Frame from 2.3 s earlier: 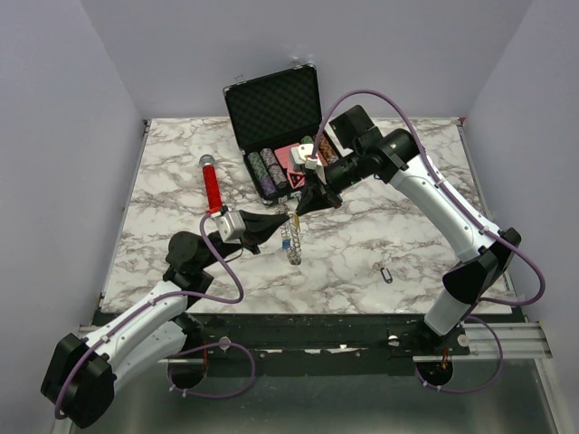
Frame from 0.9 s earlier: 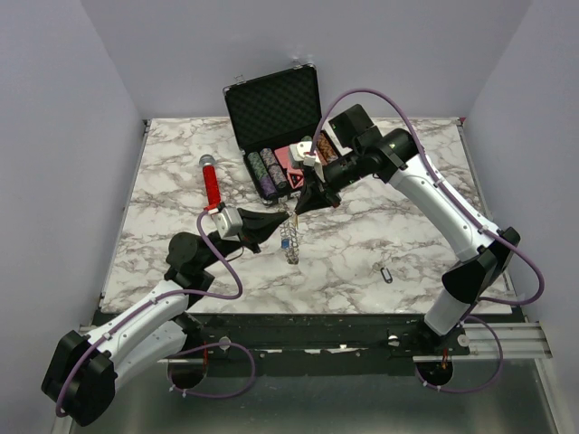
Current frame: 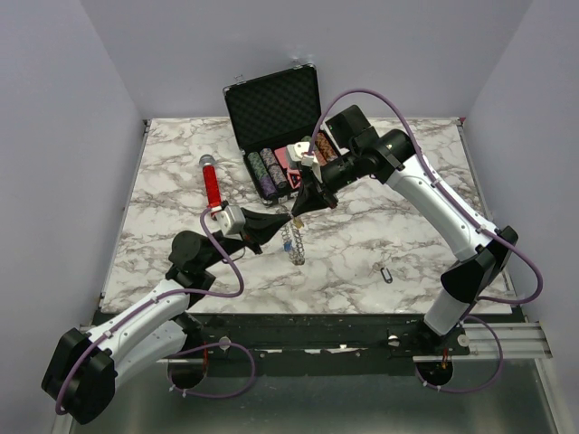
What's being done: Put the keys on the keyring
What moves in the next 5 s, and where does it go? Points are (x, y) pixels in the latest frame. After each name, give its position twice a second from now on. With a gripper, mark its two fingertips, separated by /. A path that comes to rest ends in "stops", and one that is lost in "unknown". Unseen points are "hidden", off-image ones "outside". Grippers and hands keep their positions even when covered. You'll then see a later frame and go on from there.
metal keyring holder with blue tag: (292, 237) (291, 237) (290, 237) (279, 234) (271, 233) (271, 225) (268, 231) stops
key with yellow tag: (298, 222) (297, 222) (294, 222) (296, 212) (288, 209) (277, 213) (276, 211) stops
robot's left gripper: (290, 215)/(290, 215) (291, 216)/(291, 216) (289, 215)/(289, 215) (273, 209)/(273, 209) (263, 206)/(263, 206) (267, 202)/(267, 202) (263, 201)/(263, 201) stops
robot's right gripper: (292, 213)/(292, 213) (292, 214)/(292, 214) (294, 213)/(294, 213) (297, 201)/(297, 201) (287, 197)/(287, 197) (276, 201)/(276, 201) stops

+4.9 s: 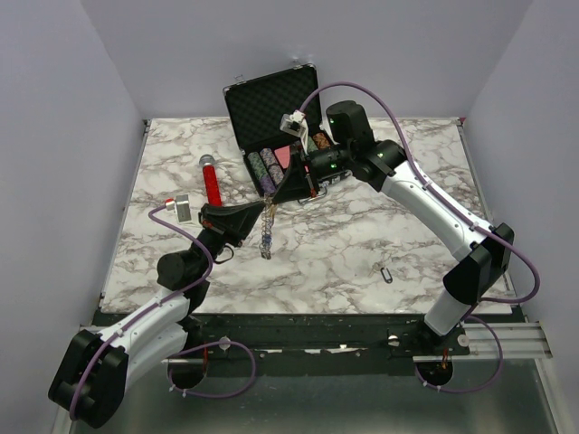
metal keyring holder with blue tag: (267, 229) (269, 227) (270, 229) (268, 229) (268, 230) (270, 233) (277, 248) (277, 249) (275, 247) stops
key with yellow tag: (272, 210) (272, 210) (271, 209) (271, 209) (272, 211) (277, 215) (290, 226) (289, 229) (285, 230) (281, 231) (279, 231)
robot's left gripper: (262, 200)/(262, 200) (262, 200)/(262, 200) (262, 200)/(262, 200) (262, 201)/(262, 201) (263, 200)/(263, 200) (265, 203)/(265, 203) (274, 225)/(274, 225) (274, 226)/(274, 226) (272, 223)/(272, 223) stops
robot's right gripper: (272, 200)/(272, 200) (272, 199)/(272, 199) (272, 199)/(272, 199) (271, 199)/(271, 199) (270, 201)/(270, 201) (274, 201)/(274, 201) (291, 218)/(291, 218) (283, 222)/(283, 222) (281, 221)/(281, 221) stops

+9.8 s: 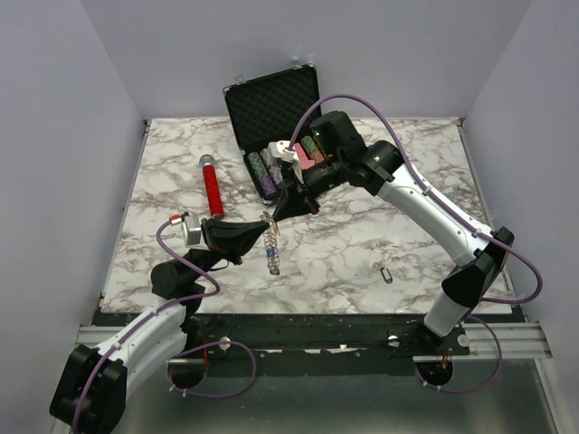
key with yellow tag: (276, 227) (276, 227) (275, 227) (277, 228) (279, 229) (277, 230) (275, 231) (274, 231) (272, 229) (267, 229) (263, 227)
robot's left gripper: (267, 221)/(267, 221) (267, 222)/(267, 222) (267, 221)/(267, 221) (267, 221)/(267, 221) (267, 221)/(267, 221) (266, 221)/(266, 221) (264, 218)/(264, 218) (262, 214)/(262, 214) (259, 211)/(259, 211) (257, 212)/(257, 212) (254, 209)/(254, 209)

